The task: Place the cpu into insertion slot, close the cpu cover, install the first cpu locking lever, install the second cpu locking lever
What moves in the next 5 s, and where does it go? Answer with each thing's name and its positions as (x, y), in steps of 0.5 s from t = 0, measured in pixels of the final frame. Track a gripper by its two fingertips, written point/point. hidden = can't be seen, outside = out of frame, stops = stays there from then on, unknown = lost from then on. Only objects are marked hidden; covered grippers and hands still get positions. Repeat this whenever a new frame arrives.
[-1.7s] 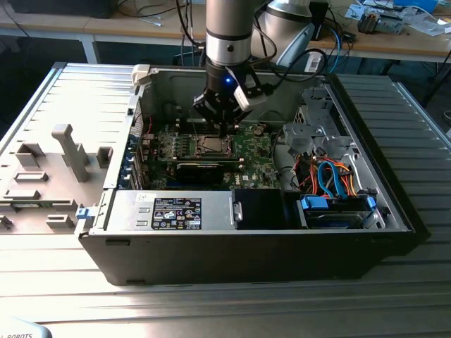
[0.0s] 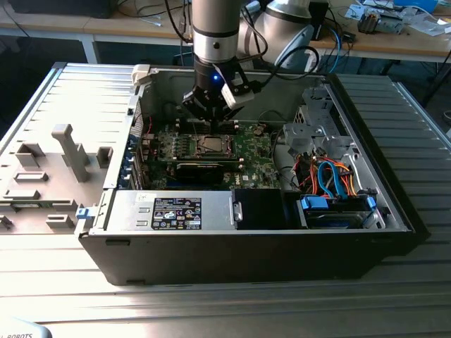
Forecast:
gripper: (214, 133)/(213, 133) (211, 132)/(211, 132) (209, 132)/(209, 132) (206, 132)/(206, 132) (204, 131)/(204, 131) (200, 129)/(200, 129) (196, 128)/(196, 128) (193, 127)/(193, 127) (190, 125)/(189, 125) (187, 122)/(187, 122) (186, 120)/(186, 120)

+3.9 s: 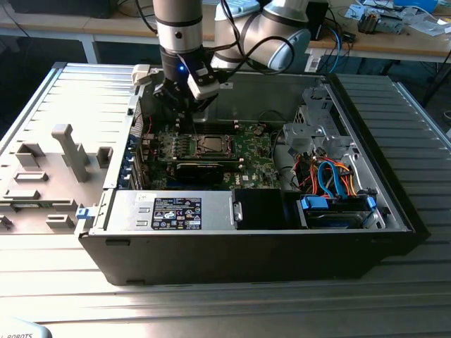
metal CPU locking lever: (194, 125) (194, 125) (194, 125) (194, 125) (194, 125) (195, 124) (196, 124) (196, 124) (200, 125) (205, 126) (209, 127)
gripper: (190, 126)/(190, 126) (187, 122)/(187, 122) (186, 120)/(186, 120) (186, 117)/(186, 117) (187, 116)/(187, 116) (192, 116)/(191, 117) (193, 117)/(193, 117) stops

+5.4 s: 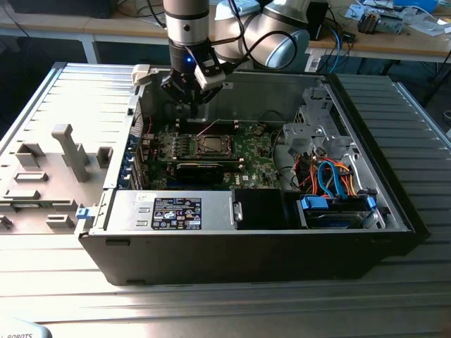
gripper: (195, 117)/(195, 117) (196, 117)/(196, 117) (198, 119)/(198, 119) (201, 123)/(201, 123) (201, 125)/(201, 125) stops

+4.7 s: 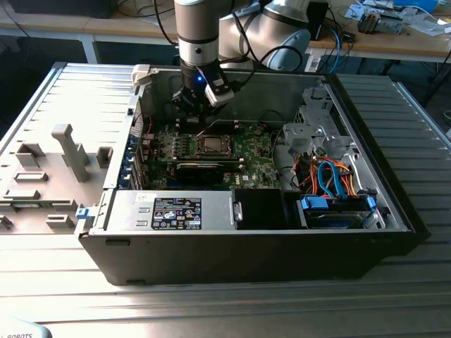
metal CPU locking lever: (209, 127) (209, 127) (210, 128) (210, 130) (211, 131) (212, 133) stops
gripper: (203, 127)/(203, 127) (203, 128)/(203, 128) (203, 130)/(203, 130) (205, 130)/(205, 130) (209, 131)/(208, 131) (212, 132)/(211, 132) (213, 133)/(213, 133) (215, 133)/(214, 133) (215, 135)/(215, 135) (217, 135)/(217, 135) (220, 135)/(220, 135)

